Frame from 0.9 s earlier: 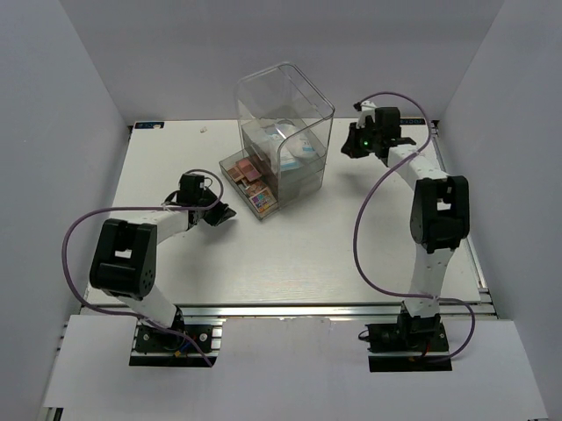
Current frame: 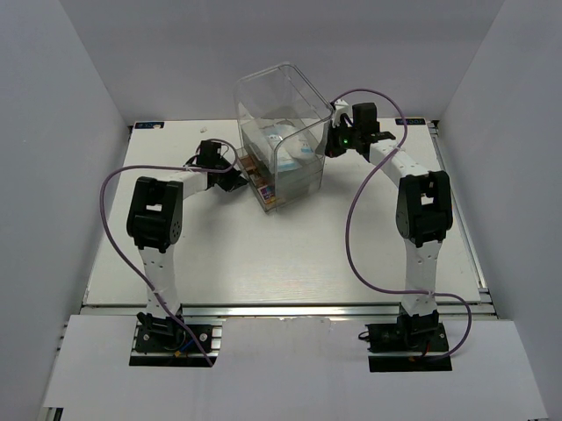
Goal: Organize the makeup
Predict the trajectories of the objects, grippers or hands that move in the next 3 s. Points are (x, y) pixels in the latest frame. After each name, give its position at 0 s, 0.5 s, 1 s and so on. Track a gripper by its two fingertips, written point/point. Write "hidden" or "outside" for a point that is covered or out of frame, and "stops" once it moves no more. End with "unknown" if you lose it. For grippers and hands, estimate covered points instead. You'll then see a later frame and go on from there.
robot's left gripper: (247, 182)/(247, 182) (254, 174)/(254, 174) (252, 175)/(253, 175) (219, 171)/(234, 152) (212, 162)/(231, 150) (208, 174)/(229, 166) (204, 173)/(225, 167)
robot's right gripper: (316, 151)/(316, 151) (315, 152)/(316, 152) (315, 152)/(323, 149) (343, 148)/(362, 143) (357, 159)/(379, 149) (368, 179)/(394, 169) (374, 184)/(402, 176)

